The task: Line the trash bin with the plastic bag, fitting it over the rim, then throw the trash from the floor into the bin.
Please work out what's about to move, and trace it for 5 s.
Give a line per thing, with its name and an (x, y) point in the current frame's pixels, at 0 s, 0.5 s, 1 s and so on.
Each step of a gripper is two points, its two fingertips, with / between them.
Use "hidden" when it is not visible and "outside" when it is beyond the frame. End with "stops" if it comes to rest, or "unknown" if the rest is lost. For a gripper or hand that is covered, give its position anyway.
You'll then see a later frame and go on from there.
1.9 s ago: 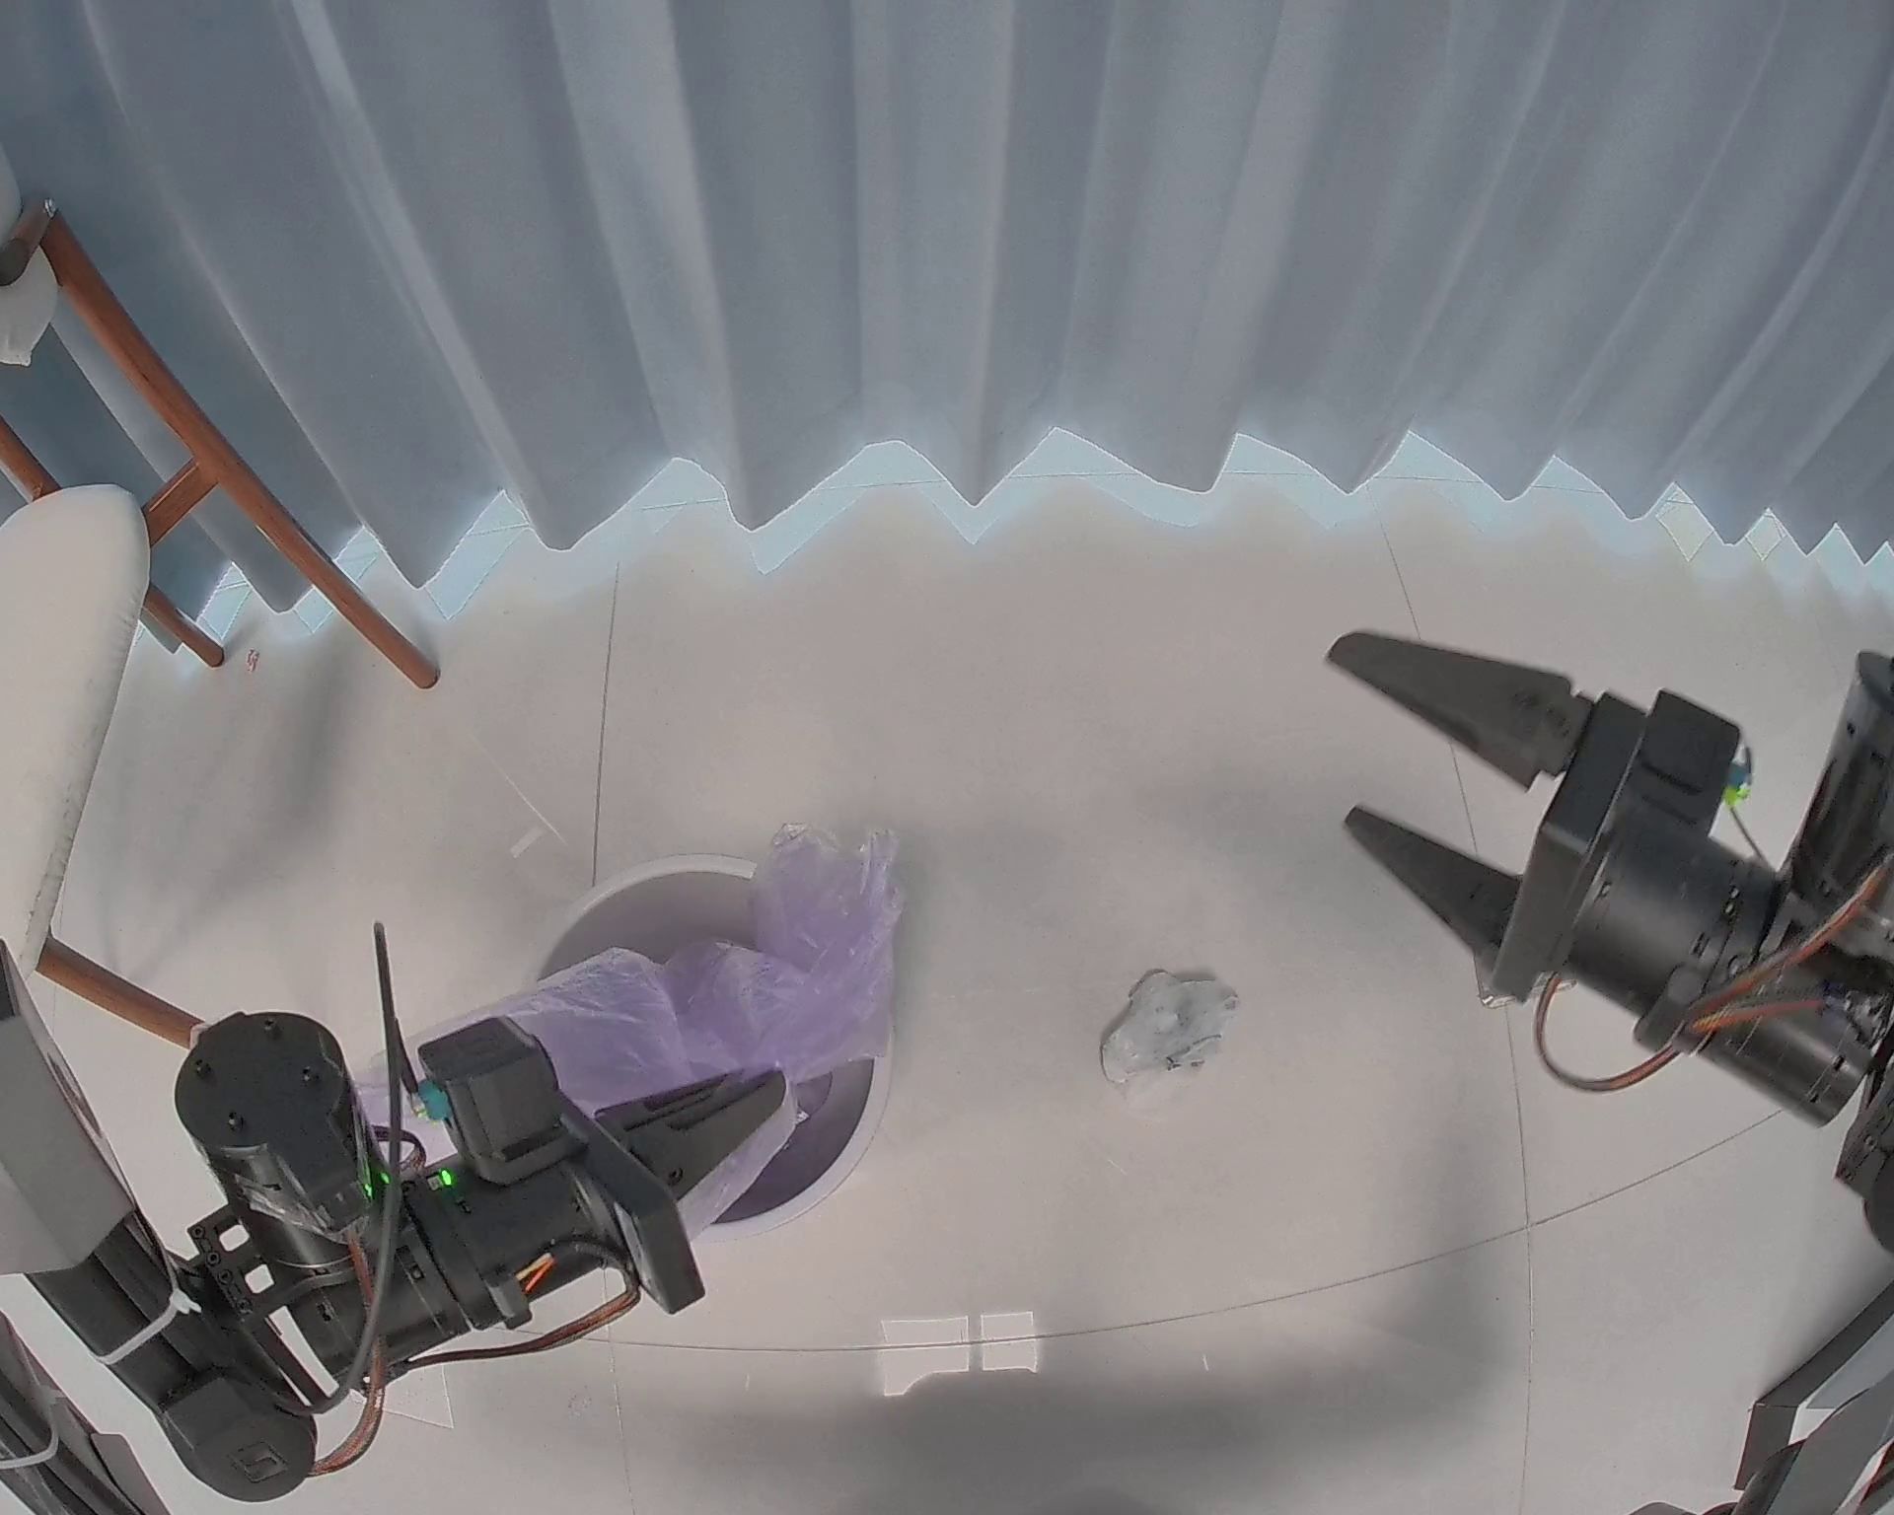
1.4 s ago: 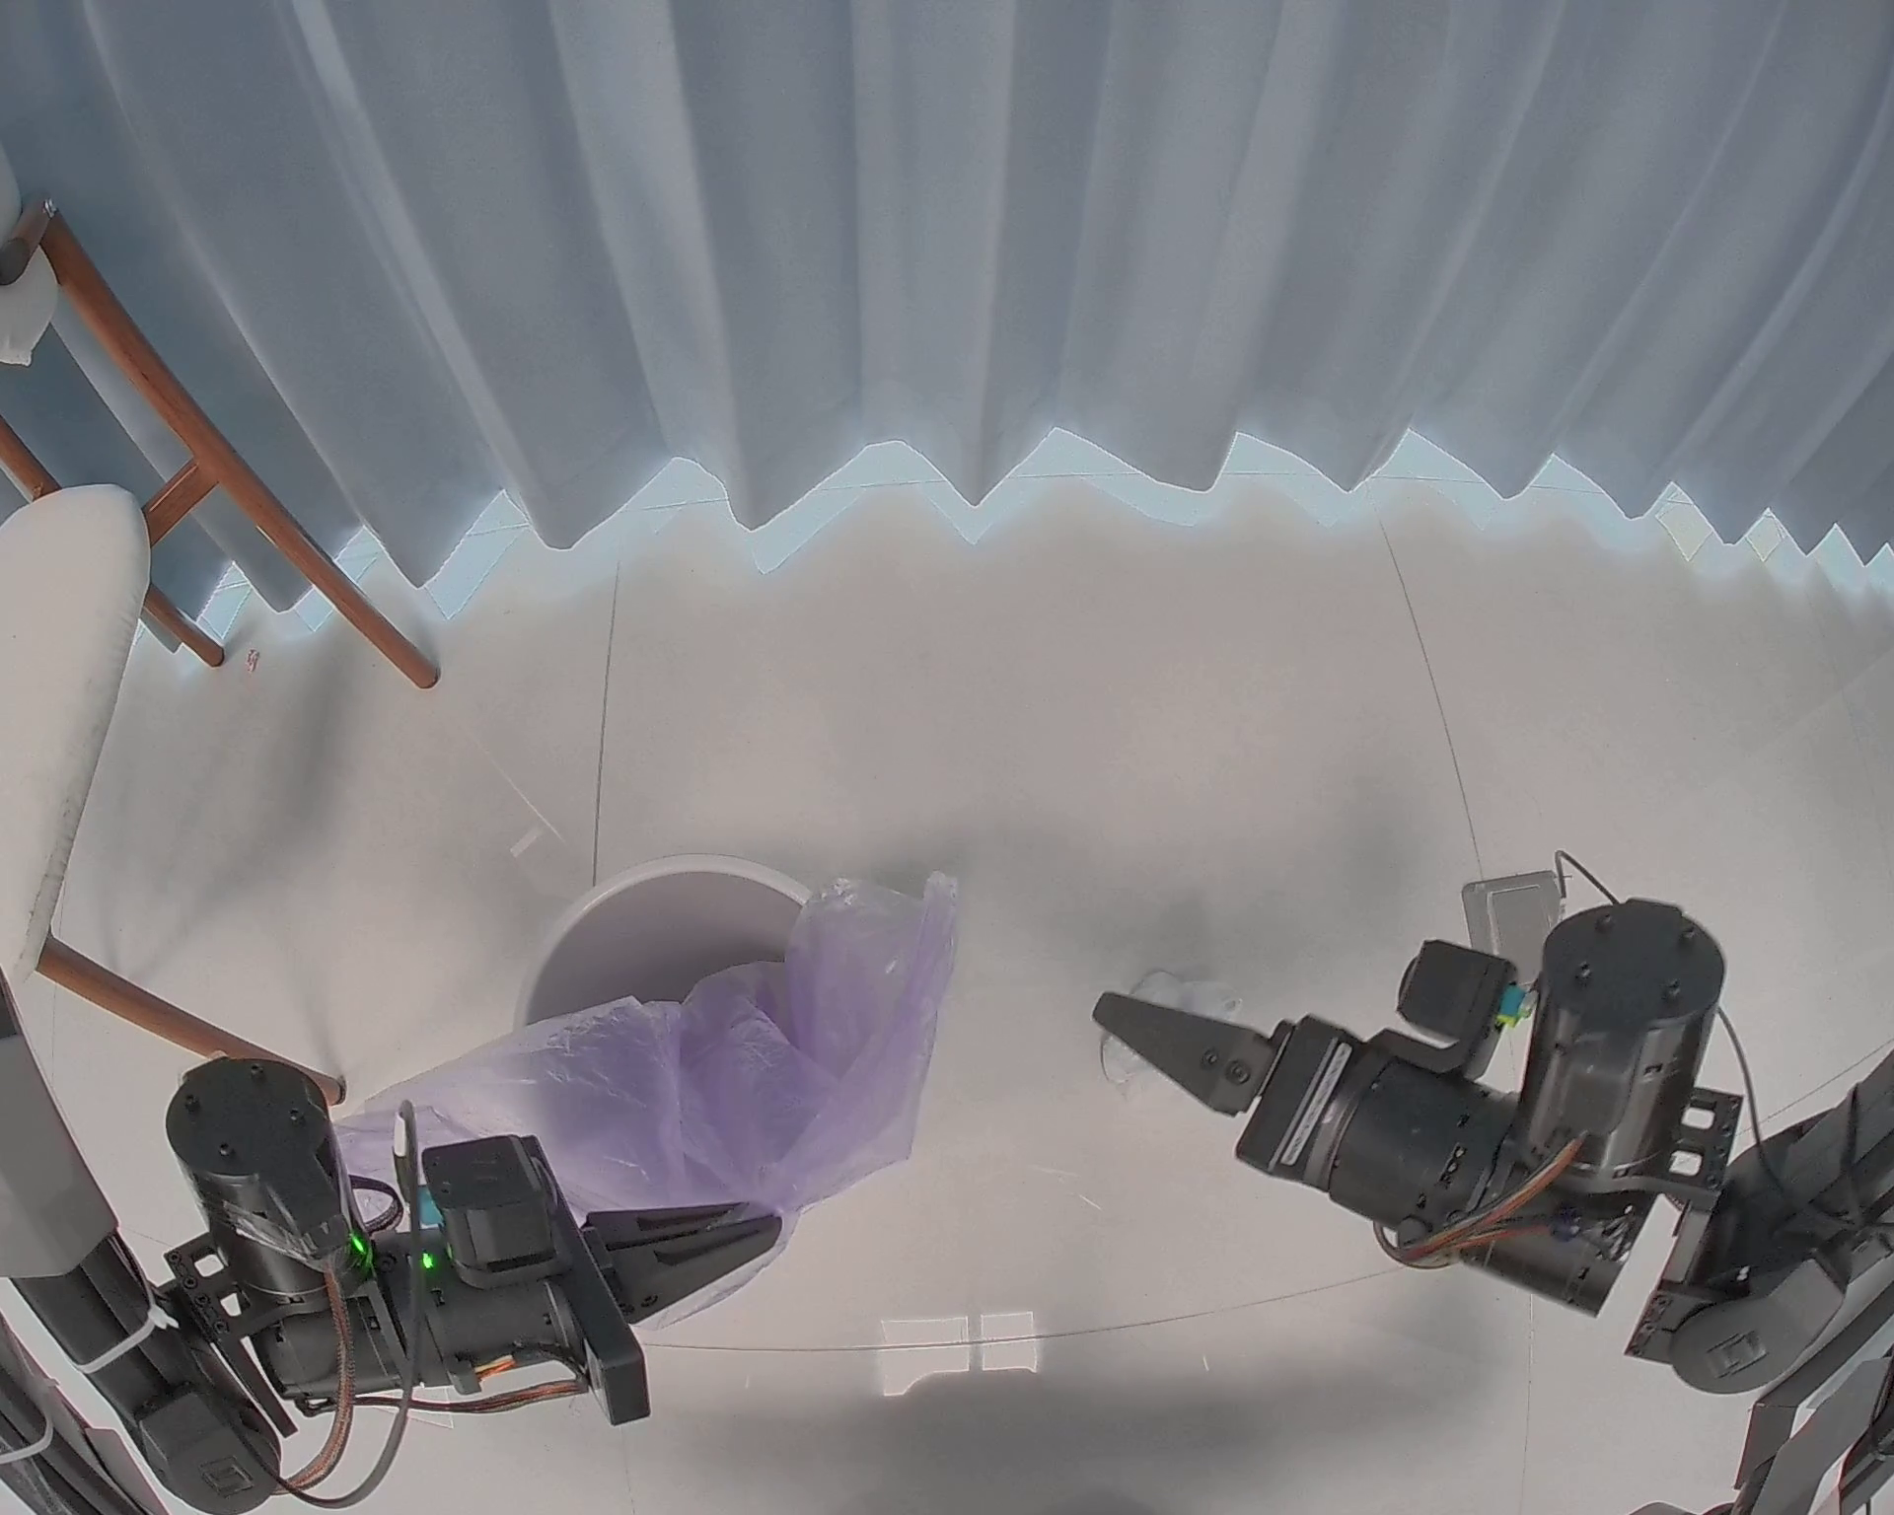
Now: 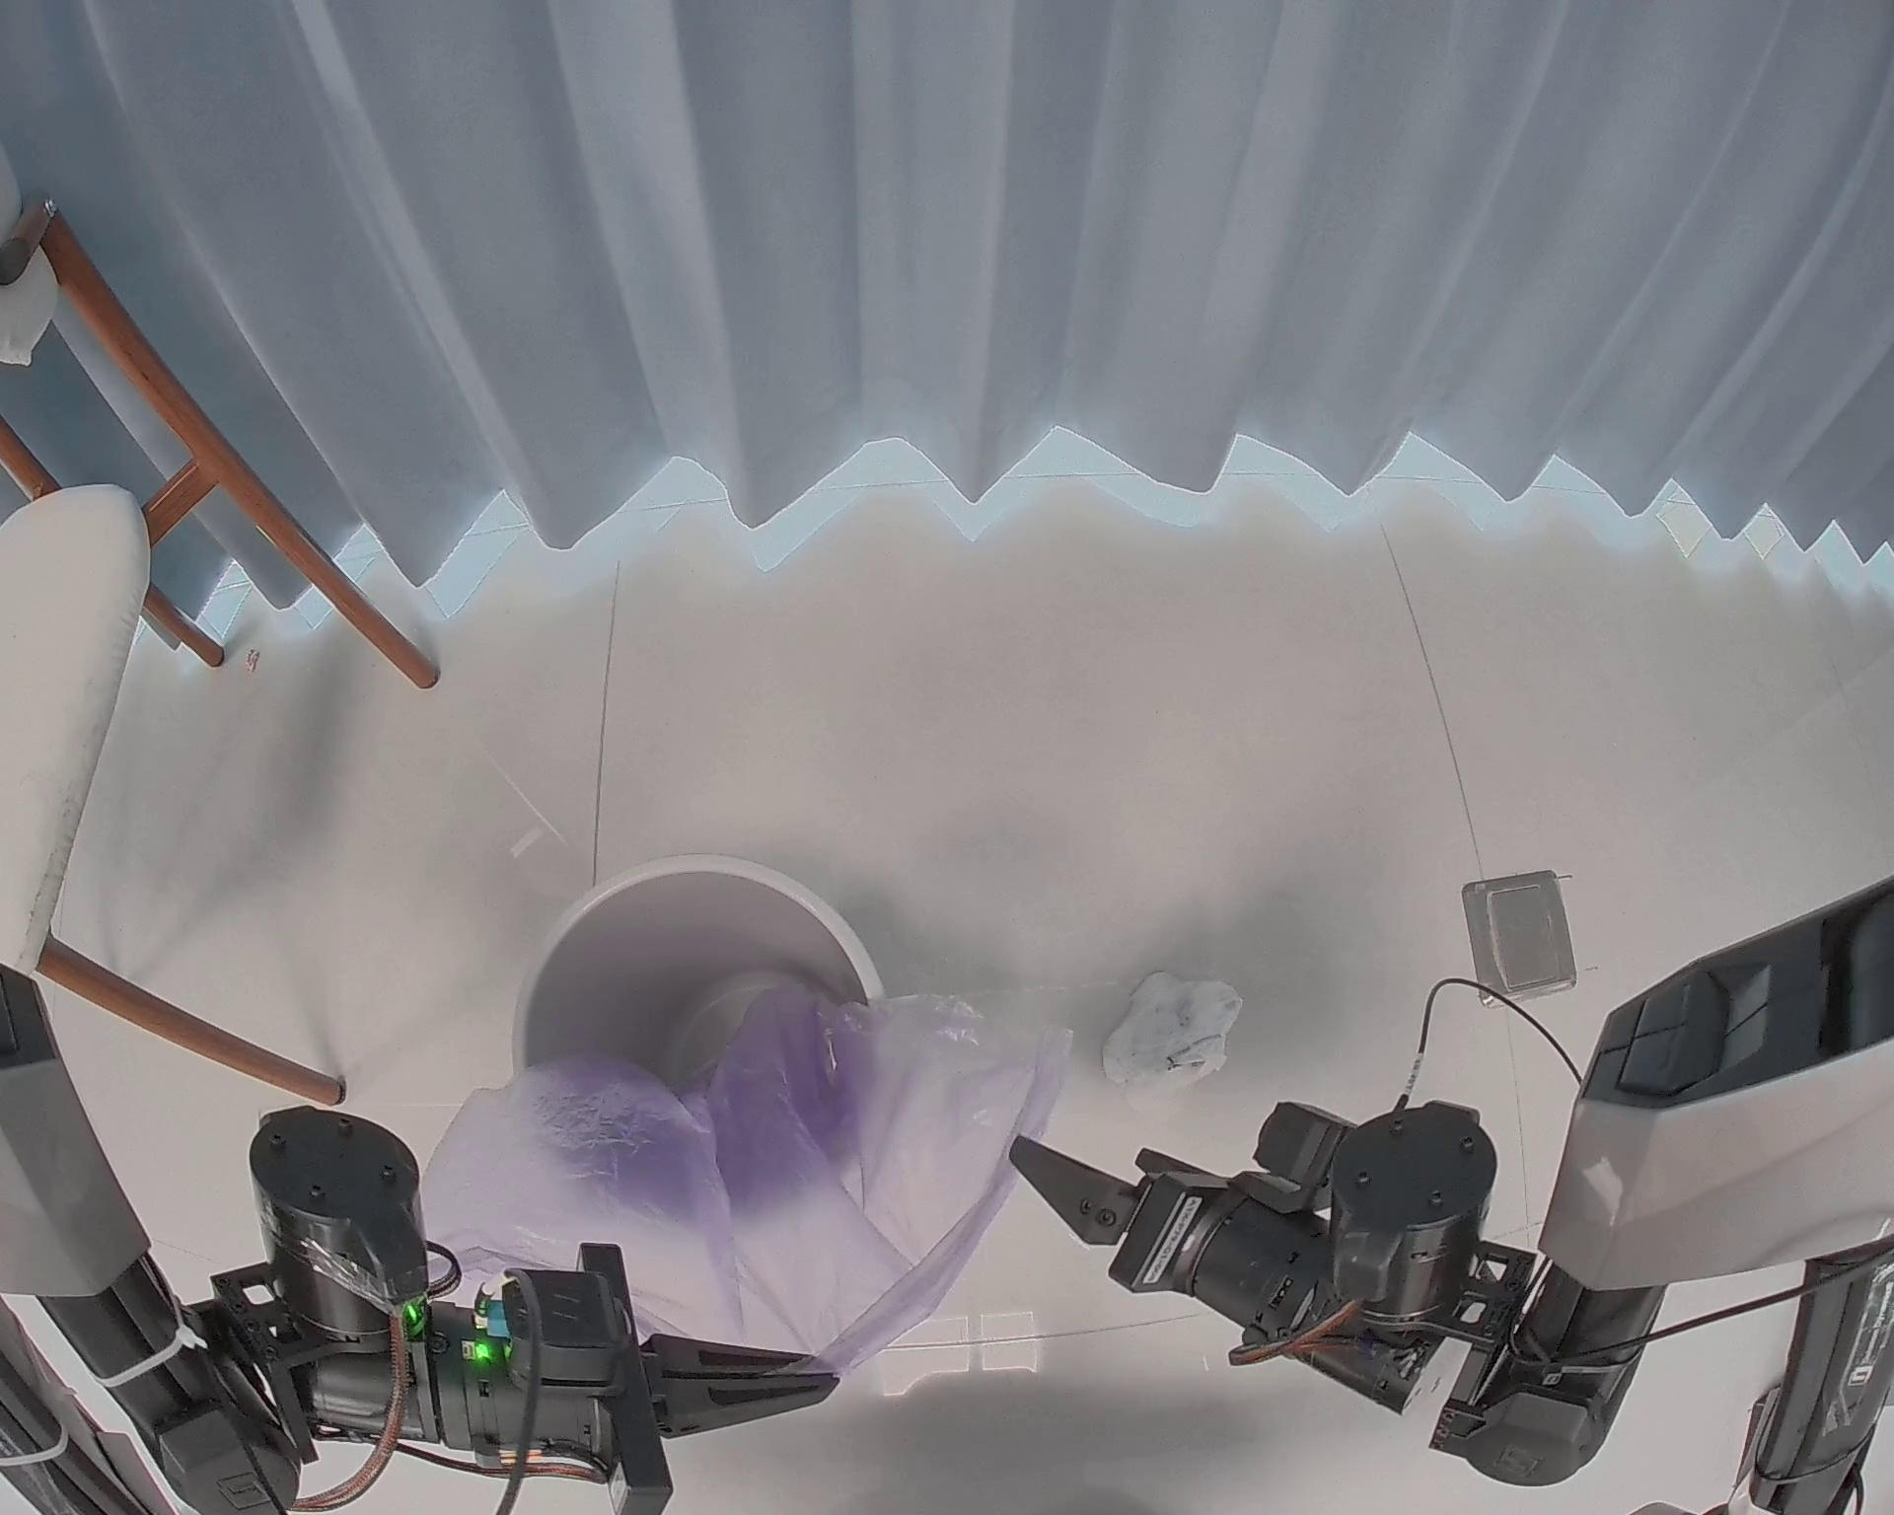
purple plastic bag: (746, 1172) (758, 1184) (758, 1194) (758, 1205) (761, 1194) (769, 1190) (763, 1224) (763, 1243) (775, 1246) (864, 1260) (885, 1272)
robot's left gripper: (825, 1376)/(828, 1385) (843, 1386)/(846, 1396) (850, 1385)/(853, 1396) (858, 1387)/(861, 1398) (843, 1371)/(846, 1382) (786, 1257)/(846, 1420) (655, 1069)/(758, 1242) (573, 1133)/(670, 1298) (468, 1087)/(570, 1229) (483, 1094)/(584, 1246) (605, 1178)/(693, 1354)
robot's right gripper: (1026, 1154)/(1147, 1168) (1038, 1140)/(1152, 1163) (1021, 1188)/(1138, 1204) (1004, 1248)/(1100, 1255) (1028, 1220)/(1034, 1222) (1043, 1124)/(1049, 1126) (1049, 1111)/(1055, 1113) (1054, 1108)/(1060, 1110) (1054, 1112)/(1061, 1114) stops

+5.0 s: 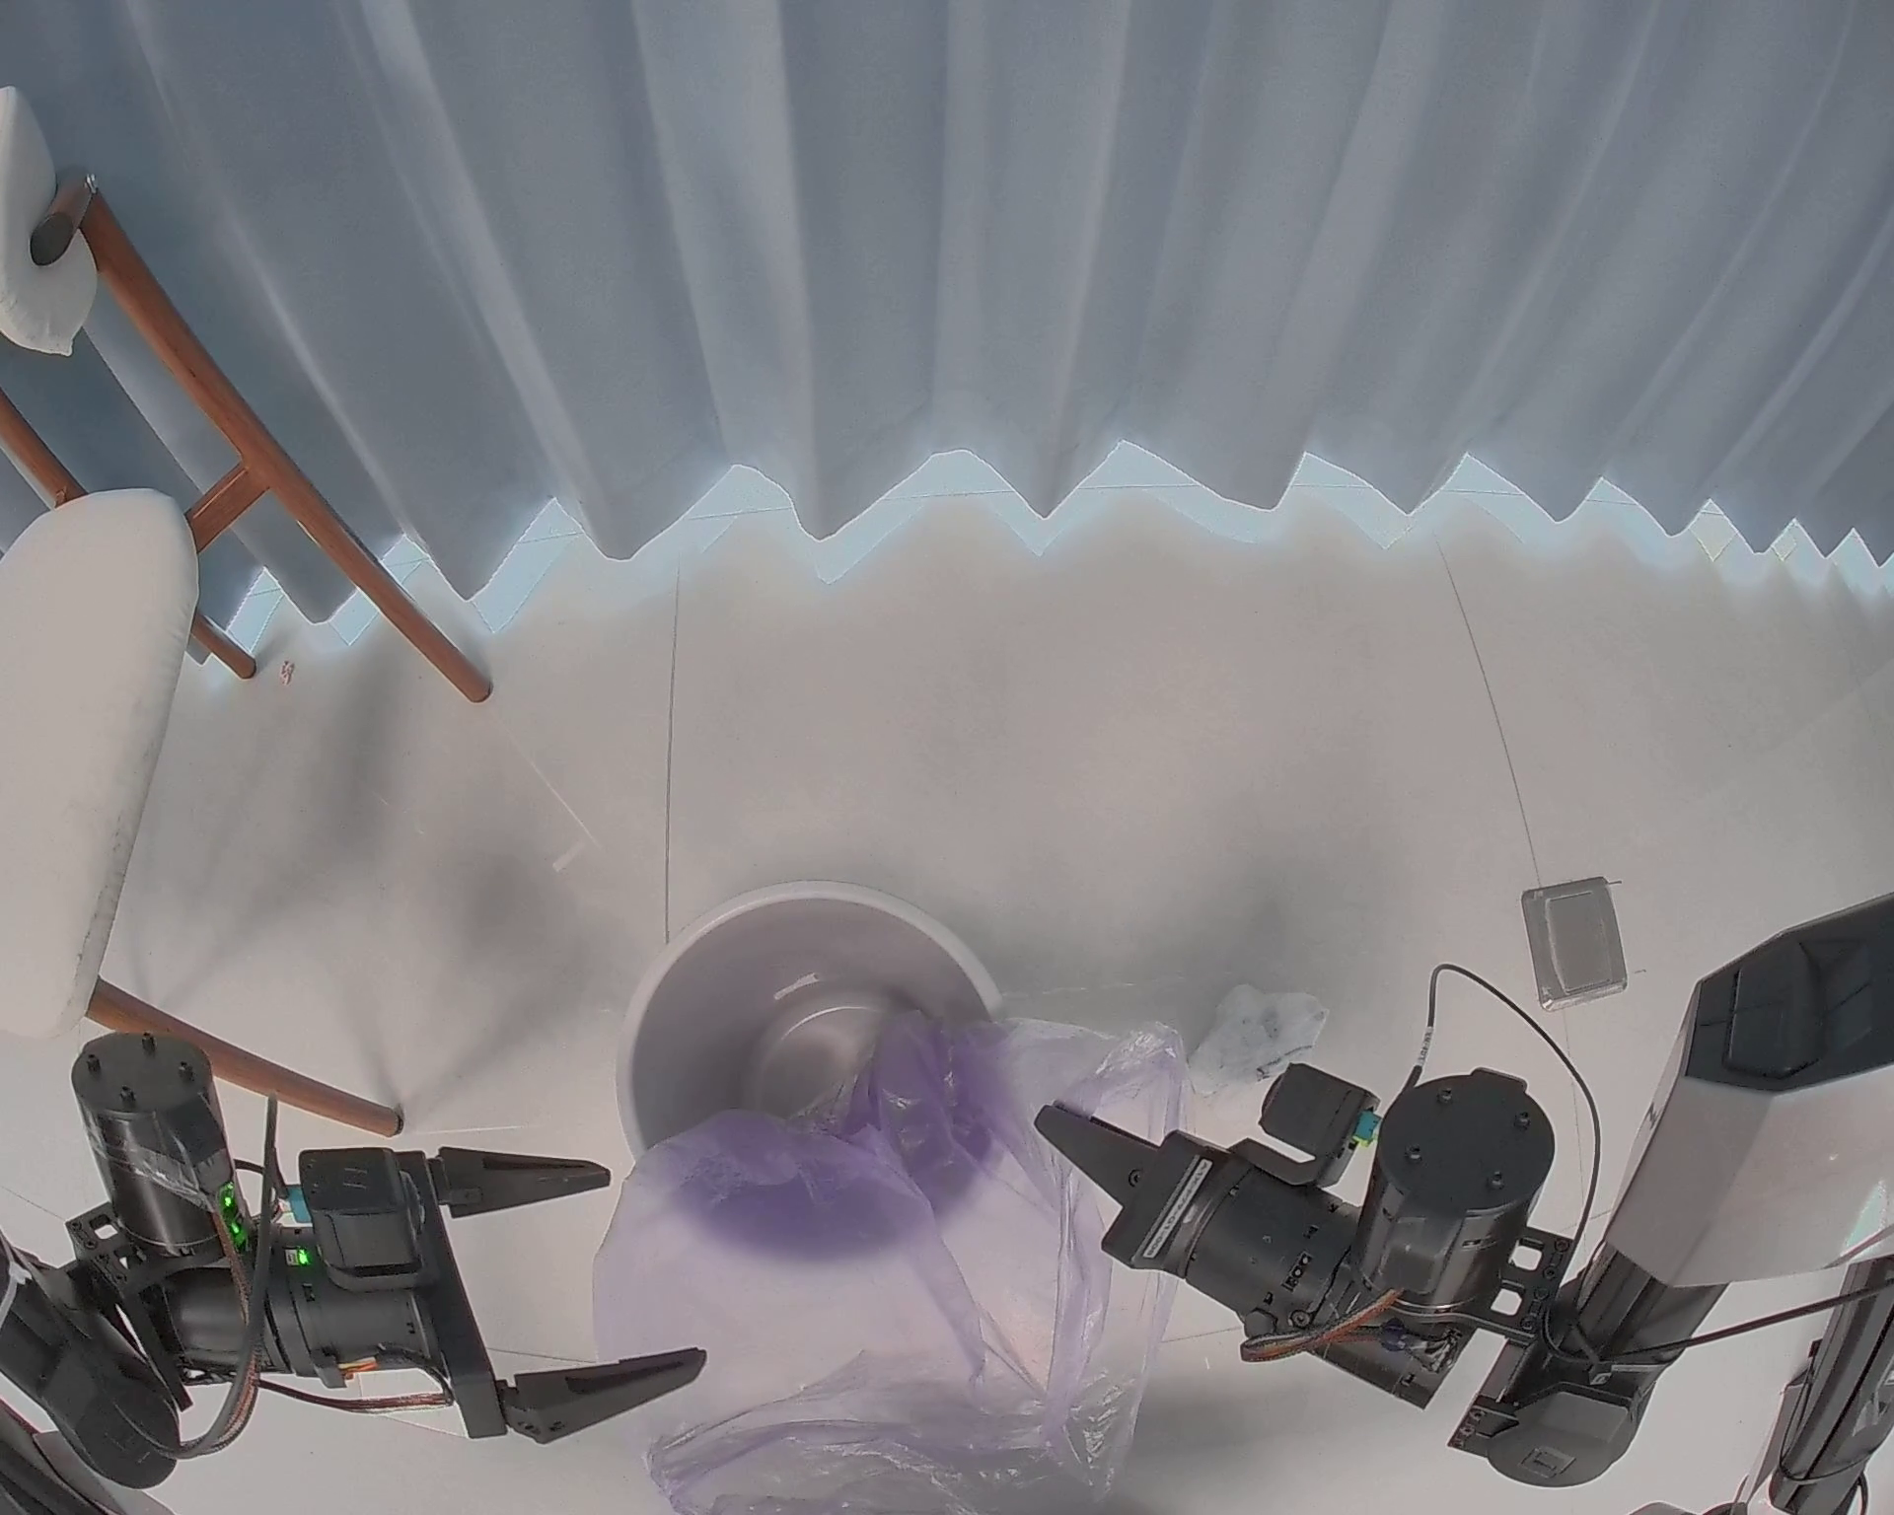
purple plastic bag: (885, 1272) (885, 1272) (885, 1272) (885, 1272) (890, 1271) (898, 1270) (904, 1248) (910, 1186) (897, 1127) (880, 1106) (882, 1065)
robot's left gripper: (605, 1178)/(693, 1354) (754, 1028)/(855, 1193) (782, 1136)/(864, 1332) (829, 1199)/(894, 1390) (853, 1228)/(914, 1401) (822, 1309)/(825, 1317) (774, 1231)/(780, 1238) (743, 1038)/(749, 1040) (657, 938)/(664, 939) (651, 897)/(656, 897) (639, 849)/(644, 848)
robot's right gripper: (1053, 1124)/(1059, 1125) (1059, 1118)/(1065, 1120) (1059, 1116)/(1065, 1118) (1062, 1118)/(1068, 1120) (1063, 1115)/(1069, 1117) (1063, 1108)/(1069, 1110) (1068, 1055)/(1074, 1057) (1087, 954)/(1092, 957) (1132, 844)/(1136, 849) (1131, 876)/(1134, 882) (1158, 843)/(1161, 849)

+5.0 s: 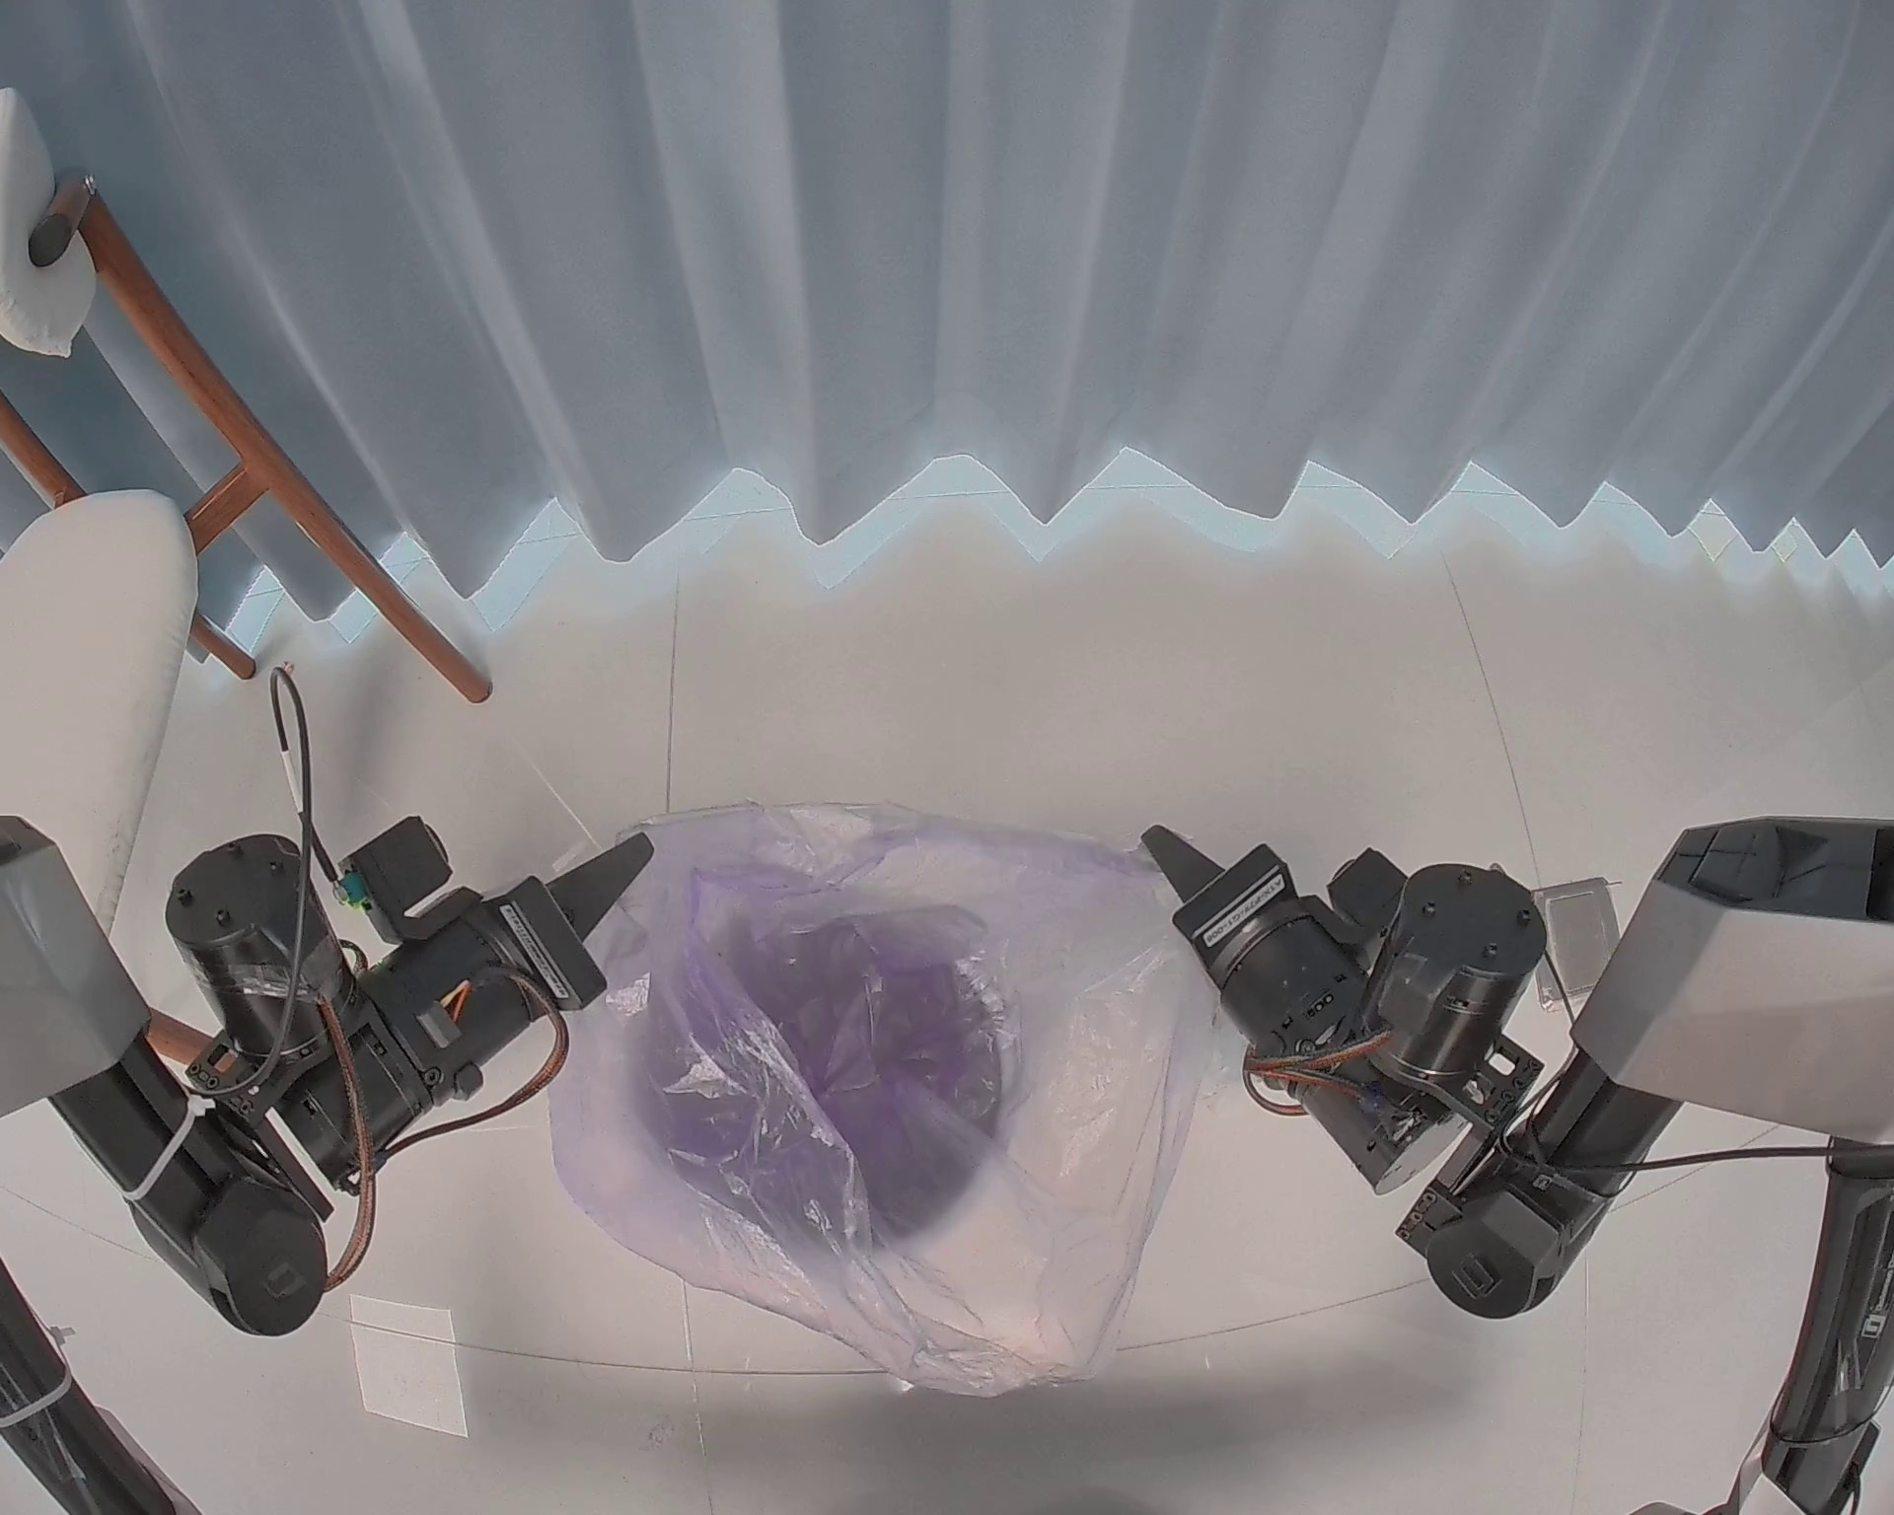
purple plastic bag: (882, 1065) (888, 1062) (882, 1051) (858, 1009) (859, 1010) (861, 1011) (861, 1012) (861, 1013) (861, 1027) (861, 1032) (839, 1046)
robot's left gripper: (639, 849)/(644, 848) (643, 868)/(647, 867) (609, 844)/(614, 842) (565, 798)/(570, 795) (563, 808)/(568, 804) (502, 779)/(588, 709) (514, 952)/(612, 894) (560, 1046)/(670, 1000) (626, 1106)/(735, 1047) (668, 1086)/(683, 1078) (587, 1134)/(592, 1132)
robot's right gripper: (1158, 843)/(1161, 849) (1172, 824)/(1184, 846) (1108, 799)/(1168, 901) (1119, 757)/(1170, 867) (1052, 981)/(1151, 1015) (1054, 1042)/(1163, 1057) (1051, 1064)/(1166, 1072) (1045, 1081)/(1162, 1087) stops

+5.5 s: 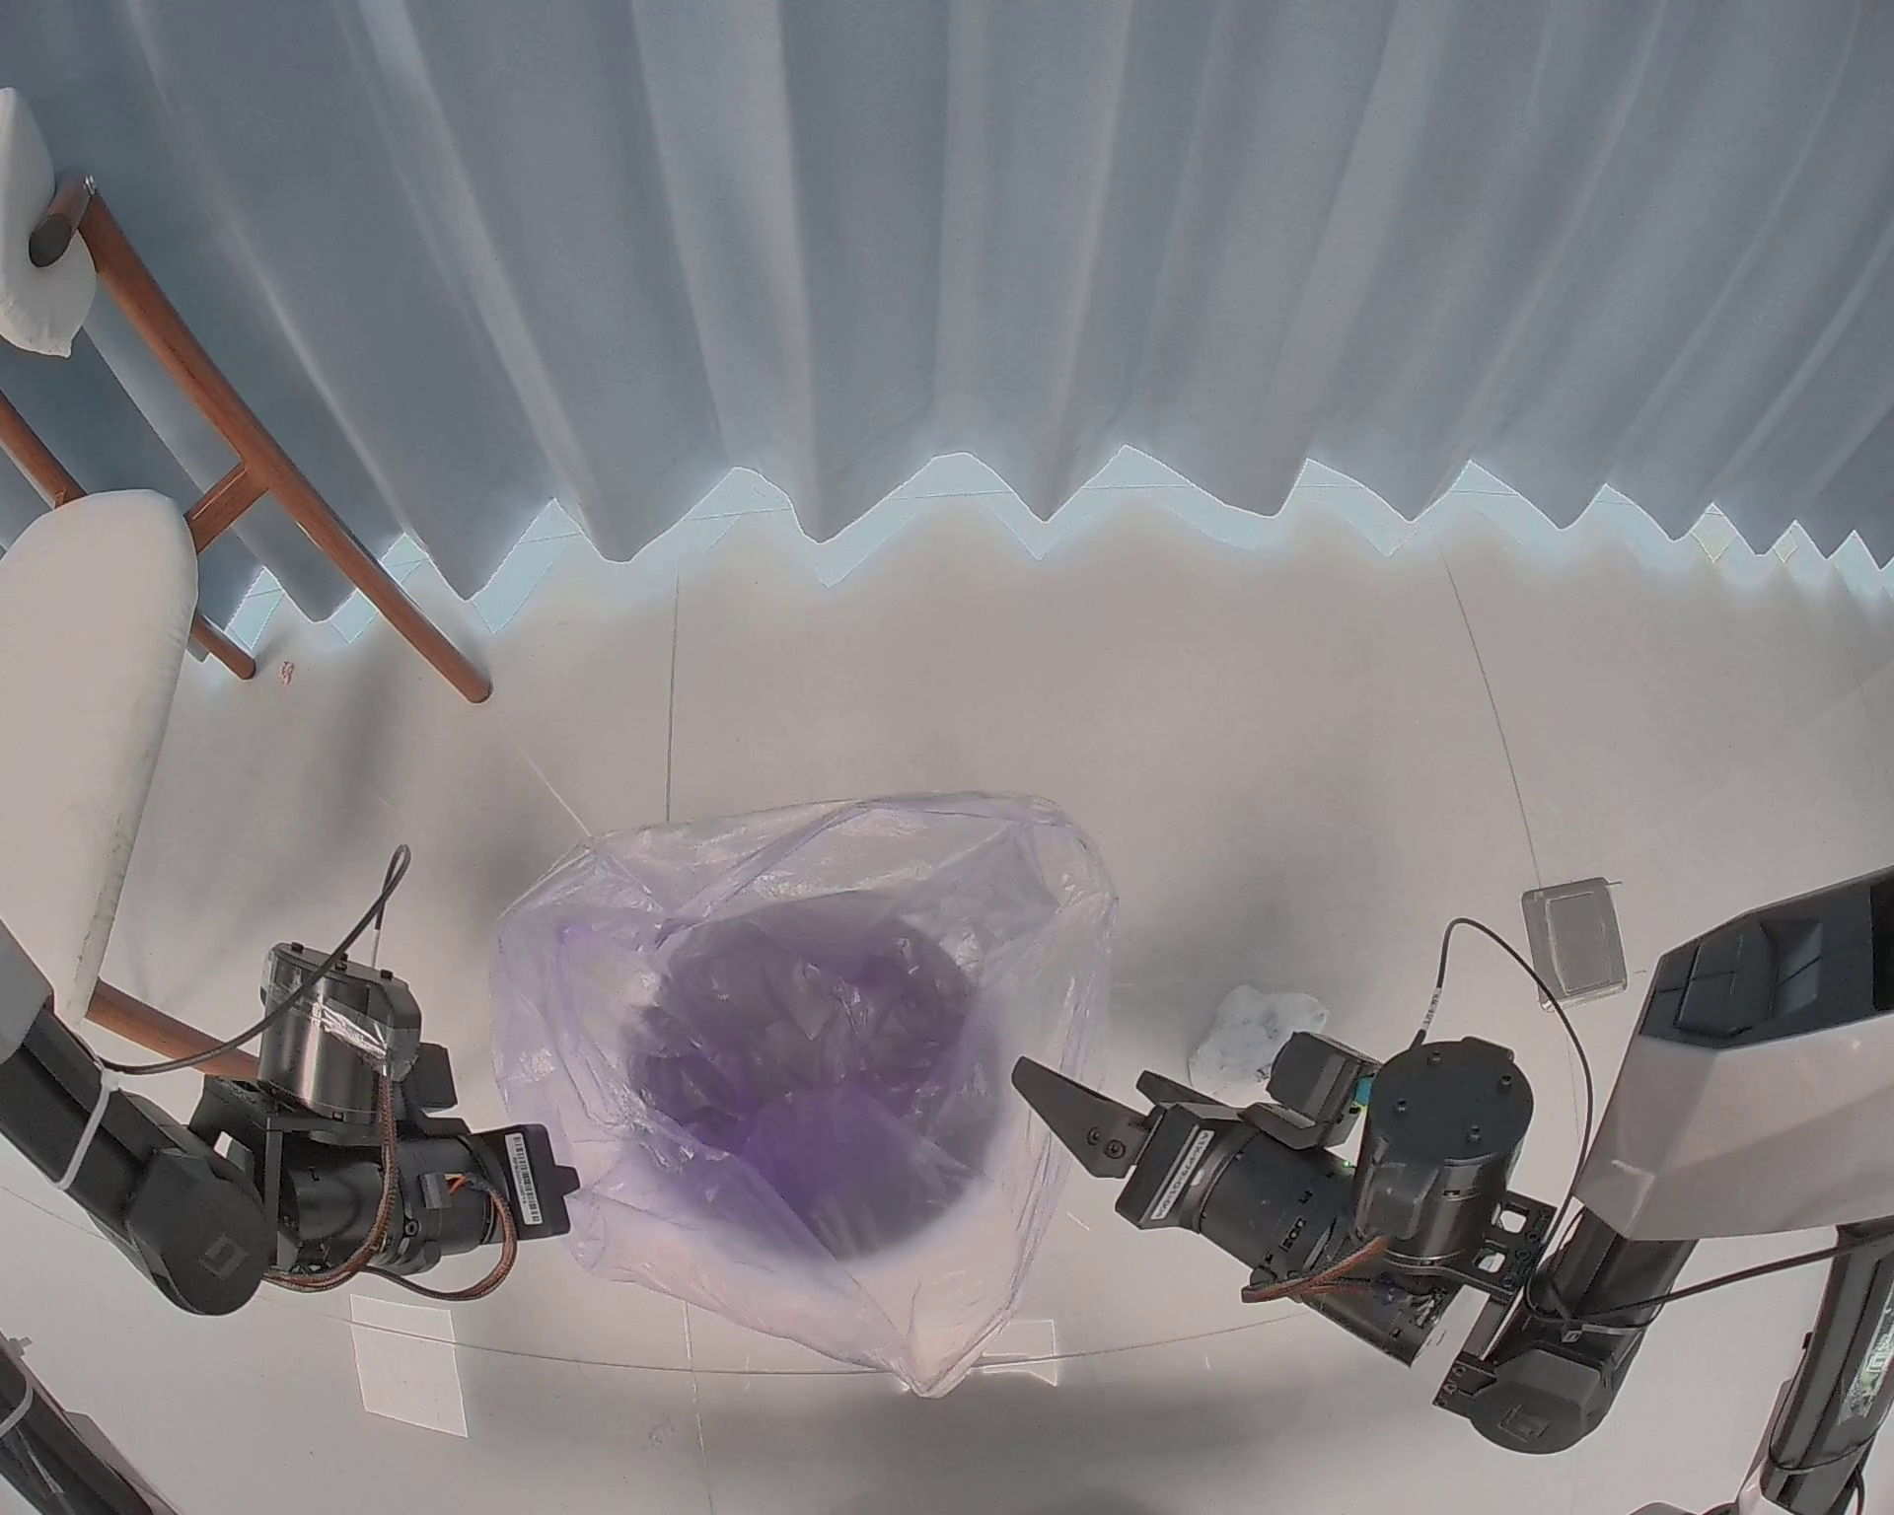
purple plastic bag: (811, 1062) (805, 1101) (814, 1133) (820, 1130) (825, 1138) (819, 1146) stops
robot's left gripper: (570, 1182)/(577, 1181) (570, 1220)/(577, 1219) (572, 1269)/(578, 1268) (590, 1233)/(596, 1233) (544, 1254)/(663, 1251) (508, 1164)/(642, 1158) (469, 957)/(576, 919) (459, 1116)/(562, 1157) (559, 1181)/(686, 1232) (613, 1194)/(747, 1233) (650, 1213)/(784, 1237)
robot's right gripper: (1028, 1076)/(1147, 1092) (1087, 1119)/(1094, 1120) (1106, 1137)/(1112, 1138) (1116, 1137)/(1123, 1138) (1062, 1125)/(1171, 1143) (1044, 1136)/(1160, 1160) (1045, 1099)/(1153, 1134) (1043, 1085)/(1149, 1123) (1039, 1091)/(1146, 1127) (1034, 1104)/(1143, 1136) (1030, 1110)/(1141, 1140)

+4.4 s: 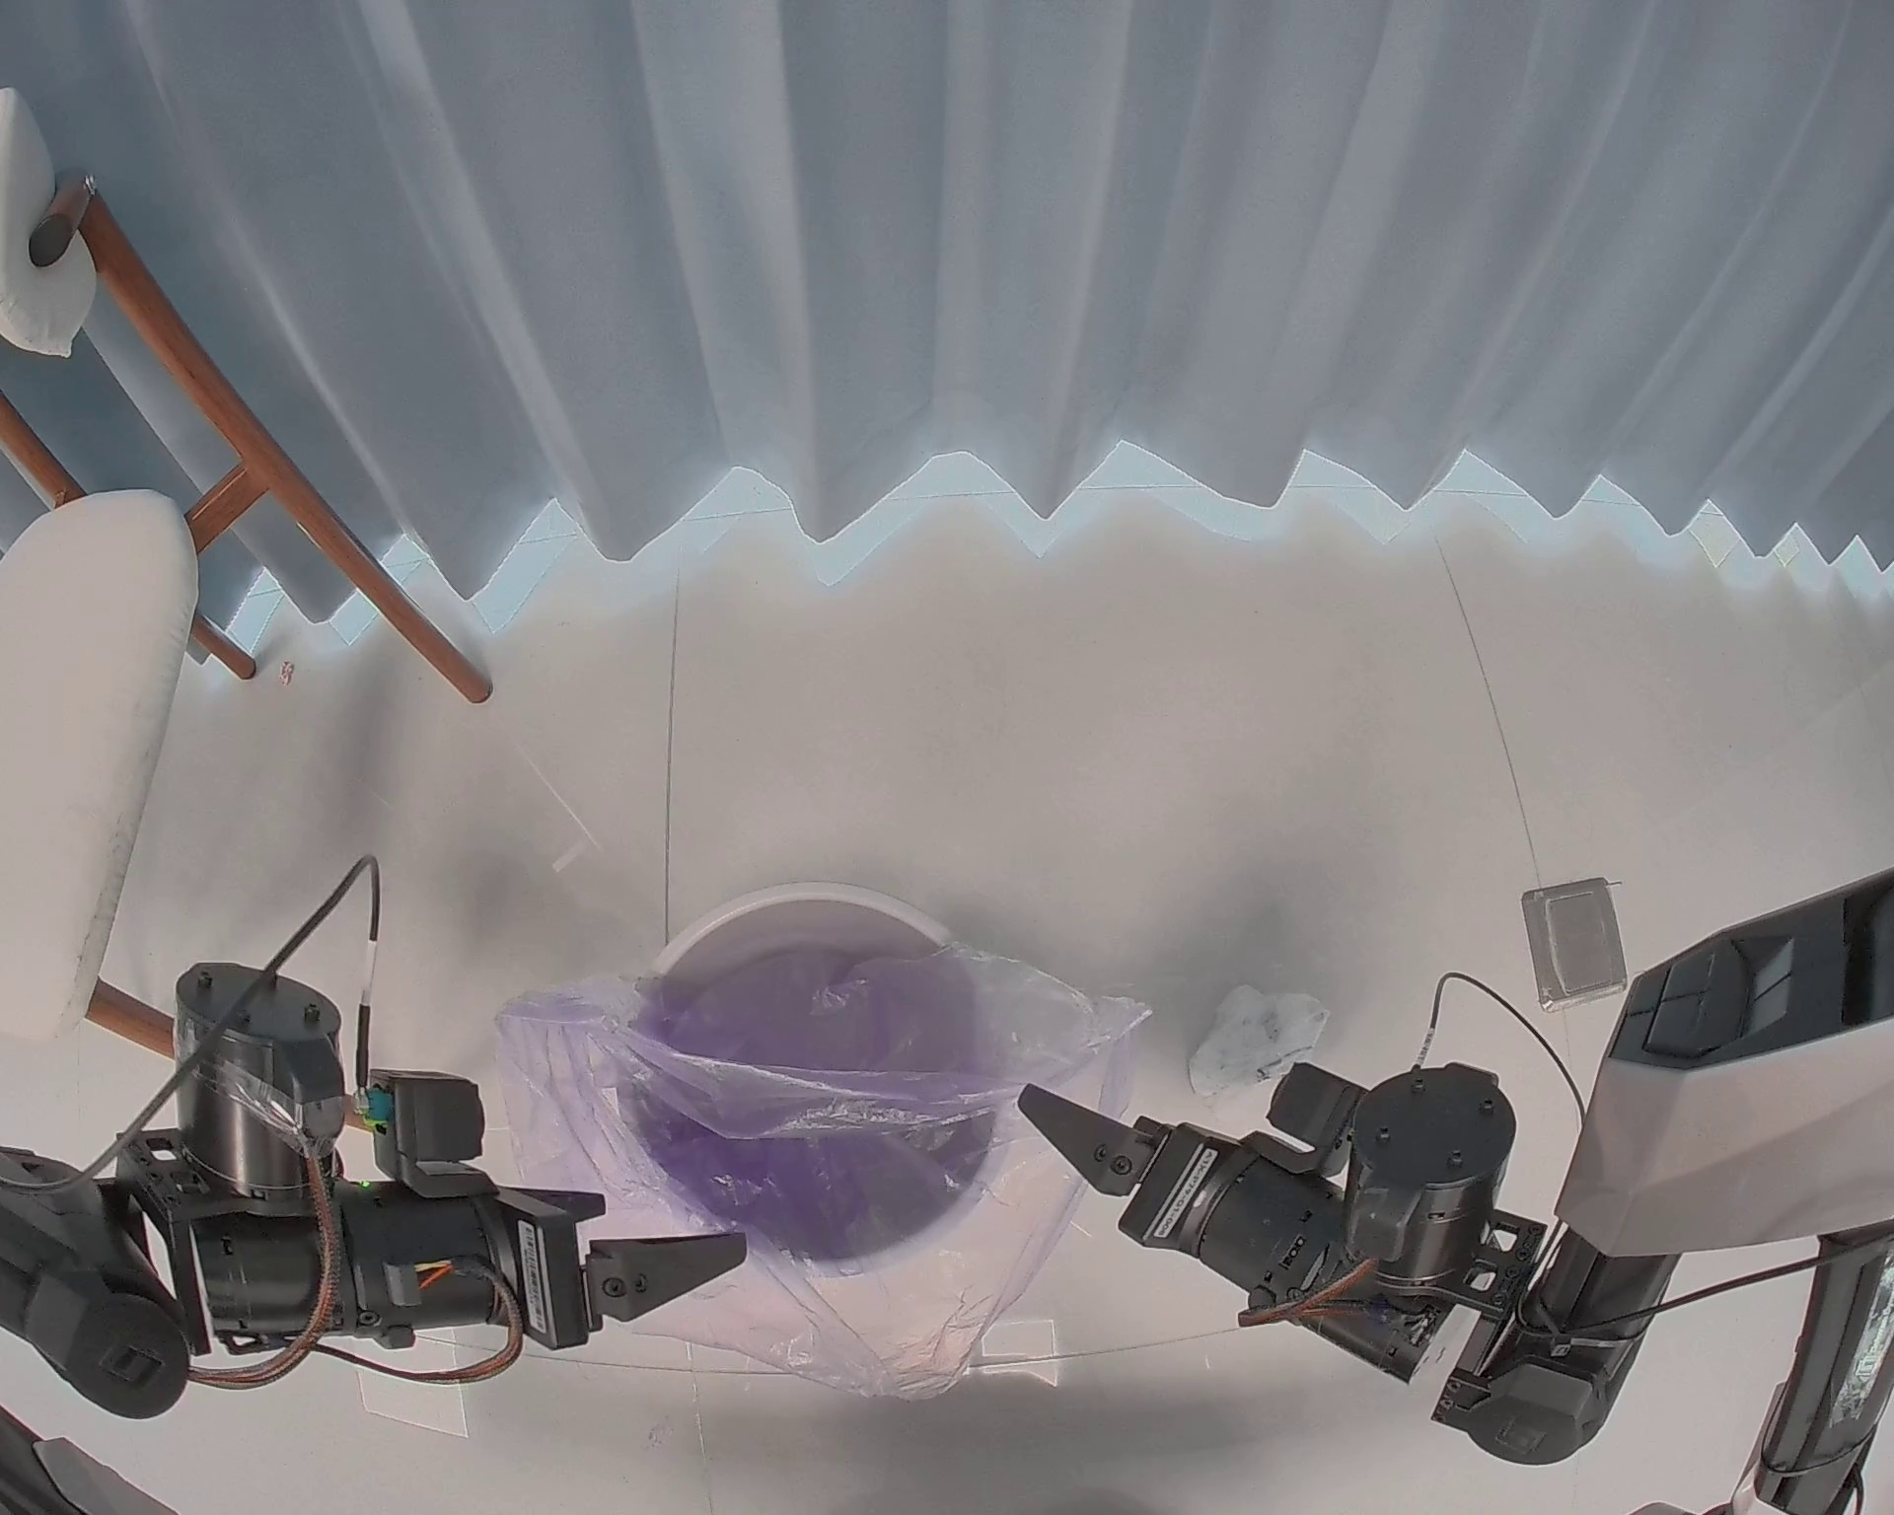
purple plastic bag: (811, 1148) (812, 1152) (814, 1156) (822, 1229) (826, 1264) (822, 1243) (818, 1215) (828, 1201) (840, 1179) (839, 1167) (838, 1156)
robot's left gripper: (606, 1209)/(739, 1250) (644, 1196)/(779, 1227) (669, 1231)/(802, 1249) (689, 1188)/(821, 1205) (683, 1105)/(809, 1100) (633, 1011)/(737, 963) (583, 963)/(675, 902) (596, 971)/(690, 912) (587, 946)/(679, 884) (571, 952)/(656, 886) (589, 1026)/(677, 966)
robot's right gripper: (1035, 1103)/(1144, 1135) (1030, 1110)/(1141, 1140) (1026, 1116)/(1138, 1145) (1023, 1119)/(1135, 1147) (1022, 1121)/(1134, 1149) (1020, 1122)/(1133, 1148) (1022, 1166)/(1148, 1167) (1069, 1108)/(1196, 1120) (1122, 1010)/(1238, 1041) (1140, 1004)/(1252, 1039) (1130, 1067)/(1242, 1095)

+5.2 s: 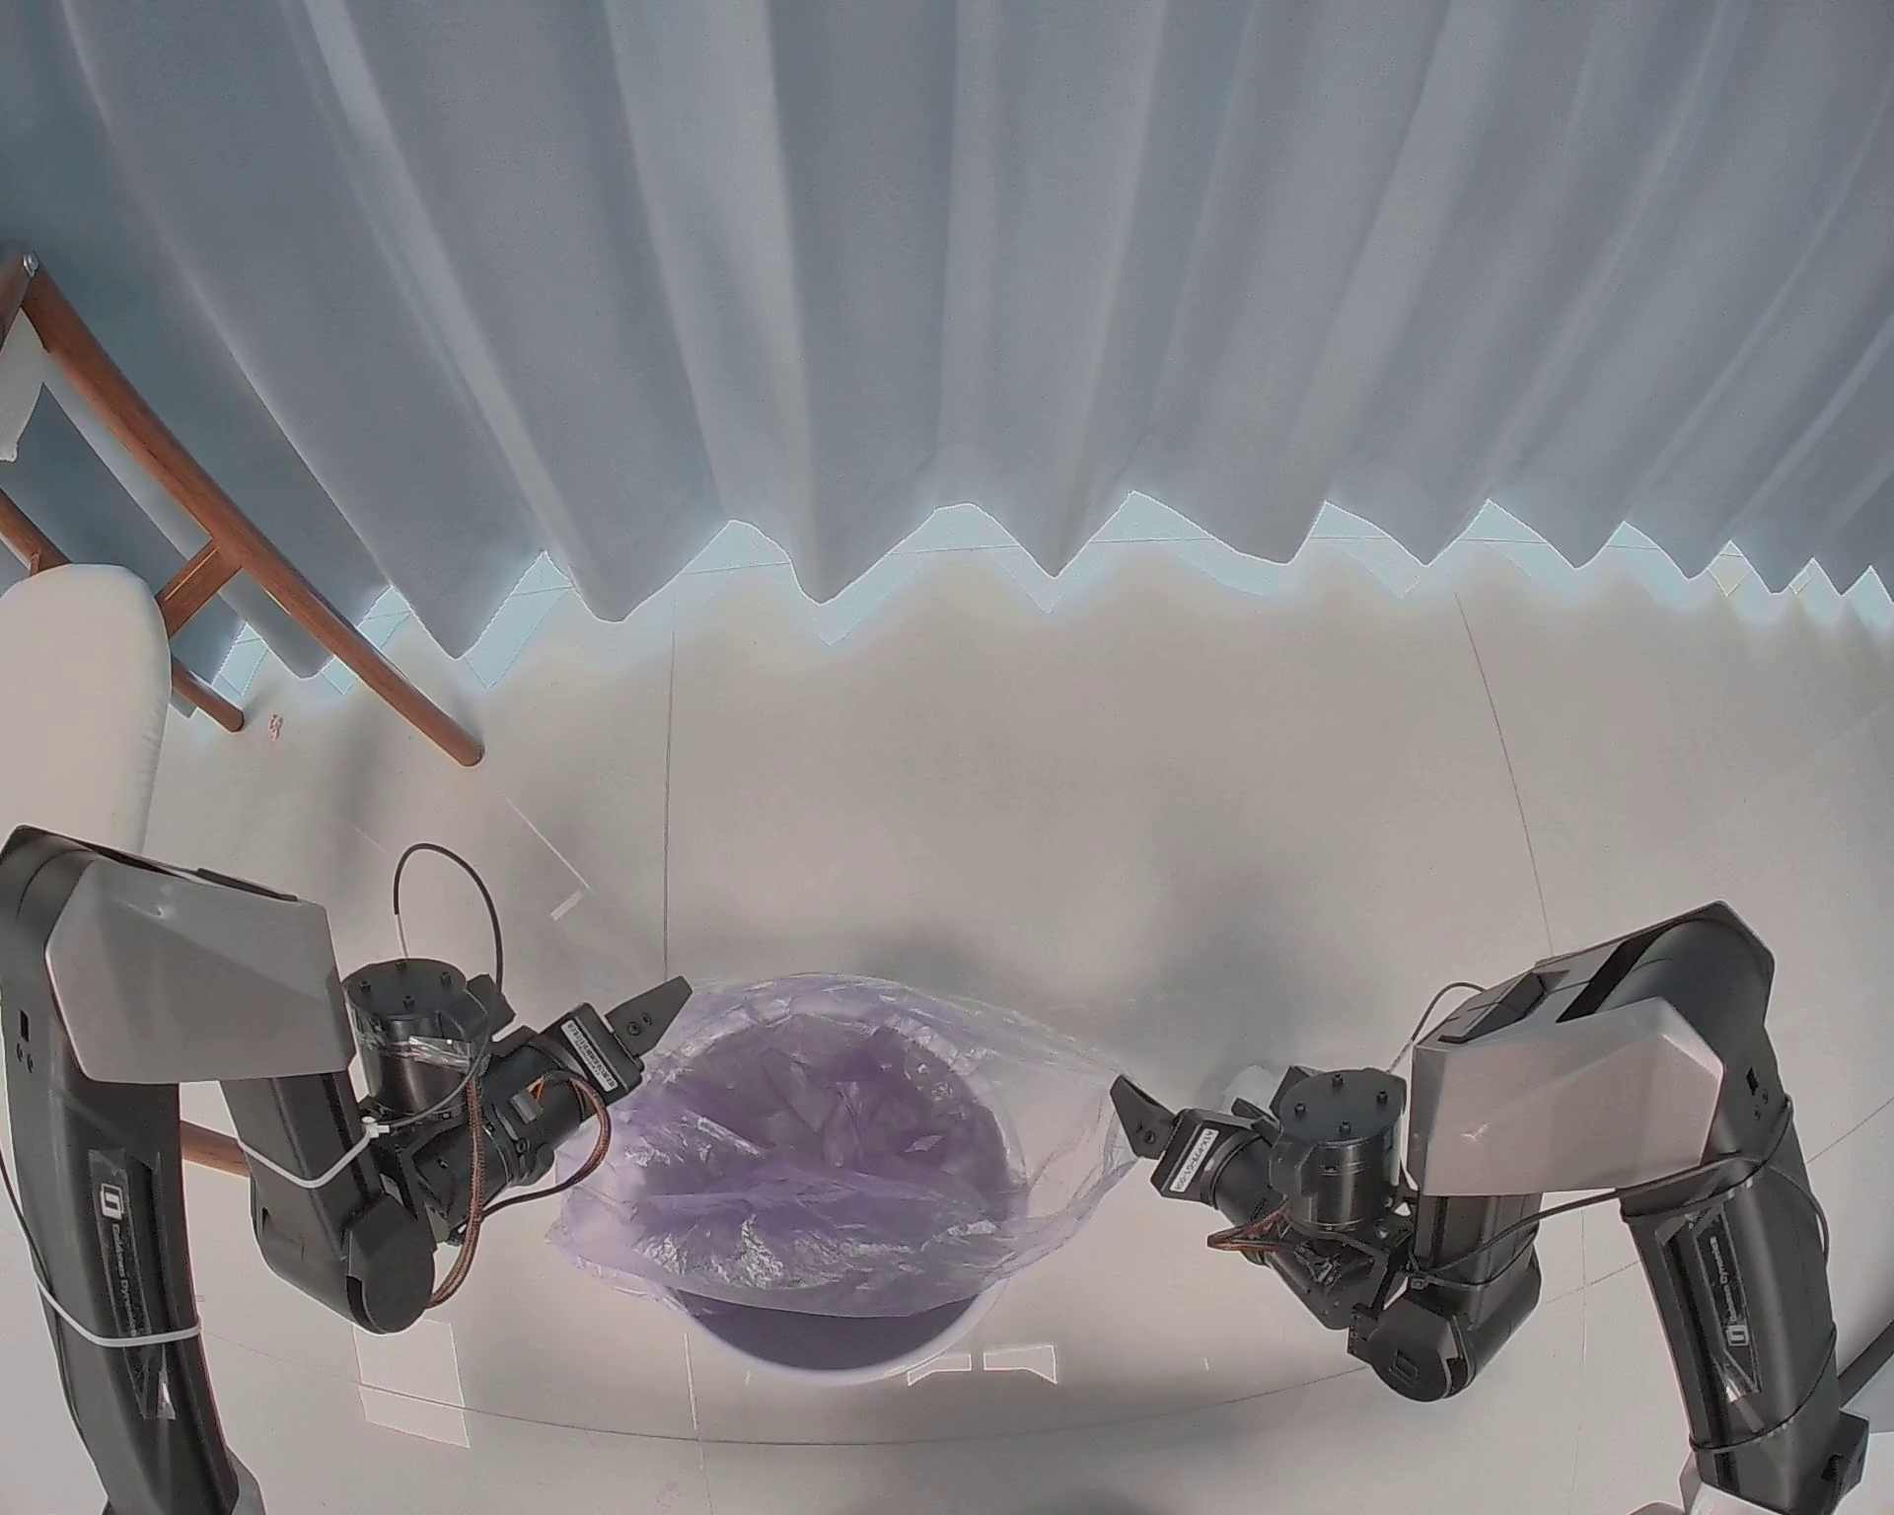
purple plastic bag: (838, 1151) (833, 1158) (832, 1158) (829, 1159) (830, 1126) (832, 1084) (834, 1041) stops
robot's left gripper: (594, 1050)/(683, 991) (597, 1072)/(686, 1015) (598, 1069)/(685, 1011) (565, 973)/(616, 896) (531, 911)/(586, 854) (551, 923)/(606, 865) (622, 1021)/(674, 947) (671, 1092)/(733, 1025) (701, 1212)/(779, 1148) (707, 1286)/(796, 1227) (667, 1187)/(749, 1111)
robot's right gripper: (1126, 1091)/(1239, 1115) (1108, 1134)/(1223, 1153) (1099, 1124)/(1211, 1150) (1095, 1057)/(1202, 1101) (1045, 1055)/(1159, 1089) (1048, 1057)/(1163, 1088) (1047, 1082)/(1164, 1108) (1018, 1169)/(1141, 1182) (1010, 1242)/(1136, 1243) stops

